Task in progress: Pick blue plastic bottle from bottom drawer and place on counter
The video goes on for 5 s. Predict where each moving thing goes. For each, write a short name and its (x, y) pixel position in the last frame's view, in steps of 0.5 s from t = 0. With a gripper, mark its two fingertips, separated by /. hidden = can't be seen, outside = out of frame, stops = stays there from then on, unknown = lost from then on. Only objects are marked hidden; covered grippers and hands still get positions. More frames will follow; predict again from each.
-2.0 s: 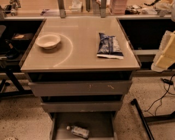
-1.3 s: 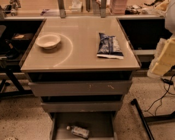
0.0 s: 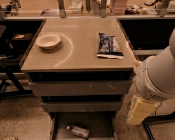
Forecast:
robot gripper: (132, 122)/(135, 63) (126, 127)/(130, 69) (110, 136)/(116, 87) (104, 139)/(110, 102) (102, 139)/(108, 107) (100, 139)/(106, 109) (95, 139)/(101, 116) (93, 139)/(98, 118) (91, 139)/(97, 120) (89, 139)/(95, 121) (89, 139)/(95, 123)

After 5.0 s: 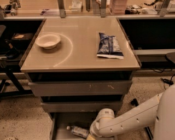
robot gripper: (89, 139)/(95, 123) (89, 139)/(94, 124) (88, 139)/(94, 126) (87, 139)/(93, 128) (86, 139)/(91, 130) (83, 139)/(88, 128) (78, 139)/(84, 126) (76, 139)/(82, 126) (75, 139)/(82, 126) (77, 139)/(83, 127) (77, 139)/(83, 128)

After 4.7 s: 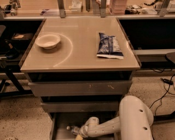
clear plastic bottle with blue label: (79, 132) (78, 132) (78, 132) (78, 133) (81, 134) (85, 134) (85, 135) (85, 135) (83, 135) (80, 134) (76, 132)
robot gripper: (77, 139)/(84, 127) (77, 139)/(83, 128) (77, 138)/(82, 129) (78, 138)/(82, 130) (80, 139)/(85, 131) (83, 139)/(89, 131) (84, 139)/(90, 131) (83, 139)/(89, 131) (82, 139)/(88, 130) (79, 139)/(85, 129) (74, 138)/(82, 126)

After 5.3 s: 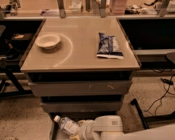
clear plastic bottle with blue label: (74, 129) (71, 122) (69, 116) (67, 107) (66, 100) (68, 91) (72, 78) (79, 62) (81, 53) (80, 49) (81, 44)
robot gripper: (71, 137)/(79, 123) (68, 130)/(77, 115) (67, 125)/(76, 110) (65, 116)/(74, 101) (64, 108)/(74, 93) (66, 100)/(76, 85) (70, 87)/(81, 74) (76, 71)/(87, 58) (78, 63)/(88, 50) (78, 58)/(87, 46) (77, 52)/(87, 40)

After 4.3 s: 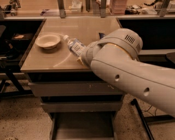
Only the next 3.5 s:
clear plastic bottle with blue label: (80, 51) (81, 46) (81, 40) (80, 38) (79, 42) (78, 45) stops
robot gripper: (78, 60)/(87, 48) (77, 54)/(87, 42) (77, 47)/(86, 37) (77, 44)/(86, 34) (75, 47)/(84, 38) (74, 50)/(83, 40) stops

